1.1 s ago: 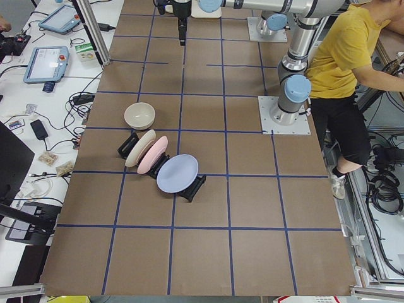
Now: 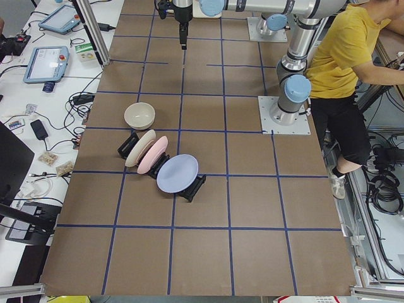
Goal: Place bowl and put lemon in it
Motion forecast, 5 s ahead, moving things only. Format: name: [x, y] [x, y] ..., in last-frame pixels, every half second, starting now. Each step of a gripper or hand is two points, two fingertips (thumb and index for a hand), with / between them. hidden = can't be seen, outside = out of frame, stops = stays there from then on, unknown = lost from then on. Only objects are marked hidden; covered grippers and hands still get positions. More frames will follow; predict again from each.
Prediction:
cream bowl: [140, 116] [140, 116] [140, 116] [140, 116] [140, 116] [140, 116] [142, 115] [144, 114] [149, 99] [155, 81] [162, 66]
left gripper: [184, 50]/[184, 47] [167, 80]/[166, 77] [151, 109]/[149, 106] [143, 125]/[140, 121] [143, 126]/[140, 123] [143, 128]/[140, 125] [144, 126]/[140, 124] [145, 125]/[141, 123] [150, 111]/[146, 109] [155, 94]/[152, 92] [163, 78]/[160, 76]

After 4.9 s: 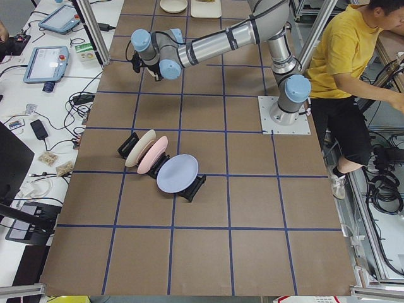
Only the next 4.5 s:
cream bowl: [159, 68] [170, 61] [177, 56] stops
yellow lemon: hidden hidden hidden hidden hidden [175, 46] [177, 50] [179, 56] [178, 58] [177, 59]
left gripper: [159, 81]/[156, 79] [172, 71]/[169, 68] [179, 64]/[177, 61] [176, 64]/[175, 60] [174, 60]/[173, 57] [172, 54]/[170, 51] [172, 55]/[171, 53] [174, 60]/[172, 57] [174, 59]/[172, 56] [174, 57]/[172, 54]
right gripper: outside outside outside outside outside [182, 52]/[171, 49] [184, 51]/[176, 47] [186, 48]/[183, 45] stops
hand on the left: outside outside [340, 104]/[336, 112] [339, 114]/[334, 122] [338, 121]/[333, 129] [338, 123]/[332, 132] [338, 124]/[332, 133] [339, 124]/[332, 134] [345, 123]/[339, 131] [351, 122]/[347, 127]
hand on the right: outside outside [361, 63]/[364, 69] [345, 88]/[350, 98] [336, 105]/[340, 118] [335, 108]/[339, 122] [334, 109]/[338, 123] [334, 109]/[338, 124] [337, 126]/[341, 136] [340, 145]/[345, 150]

